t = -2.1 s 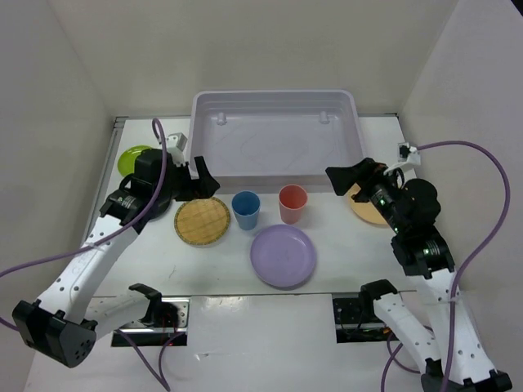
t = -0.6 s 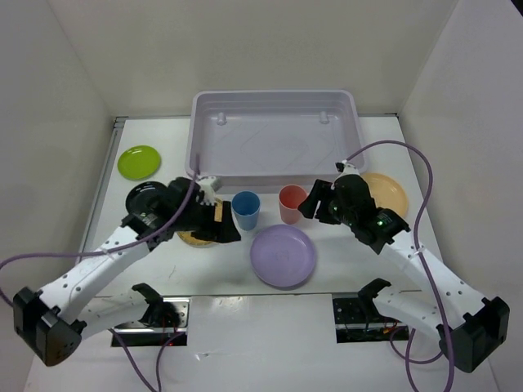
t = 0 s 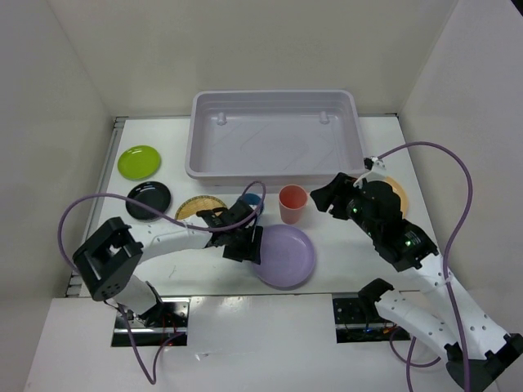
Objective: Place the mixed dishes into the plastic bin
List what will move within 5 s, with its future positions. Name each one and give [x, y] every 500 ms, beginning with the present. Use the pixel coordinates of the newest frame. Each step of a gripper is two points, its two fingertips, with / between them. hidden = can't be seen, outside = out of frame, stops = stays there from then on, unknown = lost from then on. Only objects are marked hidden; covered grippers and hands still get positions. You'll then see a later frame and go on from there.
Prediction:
purple plate: [283, 256] [285, 259] [283, 262] [274, 257] [265, 245] [257, 197] [239, 108] [246, 130] [249, 134] [248, 142] [248, 142]
blue cup: [249, 211] [255, 211] [253, 215] [245, 222] [239, 227] stops
robot's left gripper: [242, 260]/[259, 262] [254, 260]/[256, 260] [250, 259]/[250, 259] [242, 254]/[242, 254] [235, 243]/[235, 243] [221, 194]/[221, 194] [212, 119]/[212, 119] [221, 138]/[221, 138] [224, 148]/[224, 148] [216, 152]/[233, 143] [187, 68]/[210, 55]
robot's right gripper: [312, 192]/[329, 196] [315, 188]/[331, 193] [315, 188]/[331, 193] [314, 189]/[331, 193] [313, 189]/[330, 193] [311, 186]/[328, 191] [338, 173]/[353, 181] [341, 172]/[356, 182] [341, 173]/[357, 184] [361, 174]/[376, 195] [373, 207]/[377, 229]

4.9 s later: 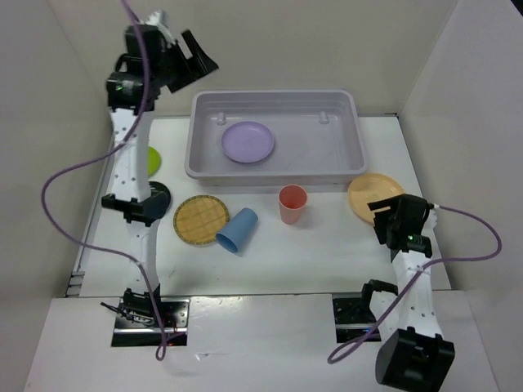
light orange plate: [378, 198] [378, 198] [378, 198] [381, 194] [384, 199] [390, 202] [363, 153] [285, 119] [255, 127] [250, 137] [249, 141]
robot's left gripper: [195, 79]/[217, 67] [183, 71]/[209, 61] [178, 75]/[204, 64] [177, 75]/[203, 64] [177, 75]/[203, 65] [181, 77]/[206, 67] [180, 80]/[206, 71] [154, 99]/[182, 91] [152, 126]/[179, 120] [165, 135]/[191, 130] [172, 170]/[198, 163]
robot's right gripper: [370, 204]/[376, 226] [383, 212]/[382, 233] [380, 212]/[378, 232] [379, 216]/[378, 219] [382, 223]/[382, 223] [385, 231]/[385, 231] [374, 185]/[374, 185] [300, 144]/[300, 144] [273, 143]/[273, 143] [269, 151]/[269, 151] [261, 142]/[273, 151]

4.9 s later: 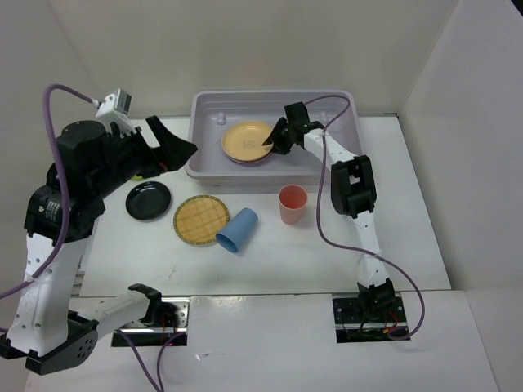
woven bamboo plate: [202, 220] [202, 220] [202, 220] [202, 220] [202, 220] [202, 220] [202, 218] [208, 219] [206, 222] [204, 228] [204, 232]
blue cup: [237, 230] [237, 230] [237, 230] [237, 230] [237, 230] [237, 230] [237, 230] [243, 234] [261, 237] [280, 237] [284, 236]
robot's left gripper: [169, 152]/[195, 146] [175, 223]/[202, 213] [187, 239]/[197, 231] [189, 252]/[201, 236] [189, 255]/[197, 240] [188, 253]/[196, 238] [192, 244]/[197, 234] [192, 237]/[192, 237] [188, 239]/[189, 239] stops
robot's right gripper: [264, 146]/[271, 151] [267, 116]/[287, 128] [285, 82]/[306, 97] [289, 84]/[310, 98] [300, 86]/[320, 98] [297, 91]/[317, 104] stops

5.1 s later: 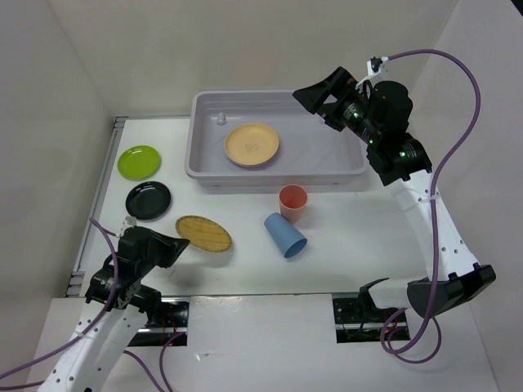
robot's left gripper: [187, 241]/[187, 241] [188, 239]/[188, 239] [194, 251]/[194, 251] [190, 245]/[191, 244] [184, 251]/[188, 244] [182, 259]/[189, 247] [181, 263]/[189, 251] [184, 256]/[186, 253] [181, 257]/[183, 254] [180, 259]/[181, 257] [179, 263]/[182, 259]
robot's right gripper: [295, 93]/[314, 106] [293, 95]/[312, 107] [267, 123]/[288, 130] [218, 222]/[241, 219] [216, 233]/[238, 232] [216, 234]/[238, 234] [213, 233]/[233, 234] [216, 234]/[228, 235] [222, 236]/[225, 237] [220, 237]/[223, 238] [216, 234]/[216, 234]

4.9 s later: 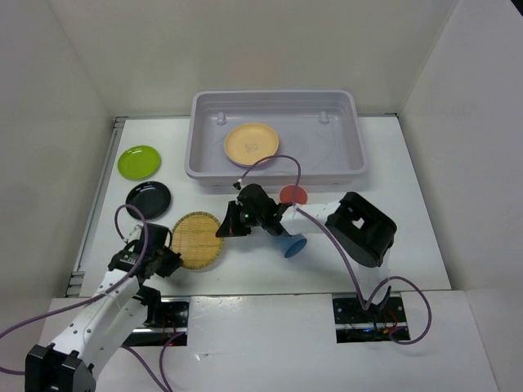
woven bamboo plate: [197, 240] [194, 227] [201, 215] [235, 173] [288, 134] [308, 137] [311, 142] [309, 146] stops
robot's left gripper: [179, 263]/[181, 261] [176, 254]/[184, 243] [177, 240]/[187, 225] [179, 221]/[187, 207] [179, 218]/[188, 205] [179, 218]/[190, 204] [180, 221]/[193, 206] [187, 224]/[203, 211] stops
robot's right gripper: [217, 235]/[217, 235] [215, 225]/[215, 225] [222, 211]/[222, 211] [255, 177]/[255, 177] [312, 133]/[312, 133] [325, 141]/[325, 141] [326, 144]/[328, 146] [319, 140]/[333, 150] [310, 130]/[327, 137] [304, 179]/[321, 184] [299, 199]/[304, 200]

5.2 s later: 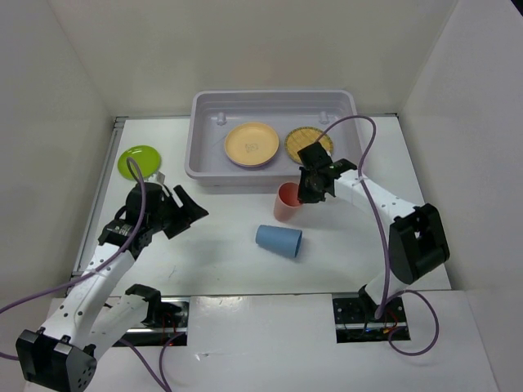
blue cup: [279, 240] [277, 250] [277, 259] [277, 262] [277, 261] [277, 254] [278, 246] [278, 237] [274, 228] [274, 220] [279, 214]
salmon red cup: [288, 202] [295, 161] [309, 137] [326, 148] [344, 151] stops
robot's left gripper: [190, 224]/[206, 212] [191, 223]/[208, 210] [191, 225]/[208, 214] [191, 226]/[209, 215] [191, 227]/[209, 215] [191, 227]/[209, 217] [193, 227]/[211, 217] [209, 237]/[228, 229] [225, 234]/[244, 226] [228, 227]/[247, 219] [227, 227]/[246, 219]
robot's right gripper: [302, 201]/[302, 201] [312, 146]/[312, 146] [321, 149]/[321, 149] [336, 149]/[336, 149] [360, 157]/[360, 157] [346, 157]/[365, 165] [353, 129]/[376, 142] [313, 197]/[331, 204] [277, 223]/[295, 226] [273, 226]/[277, 226] [274, 185]/[275, 185]

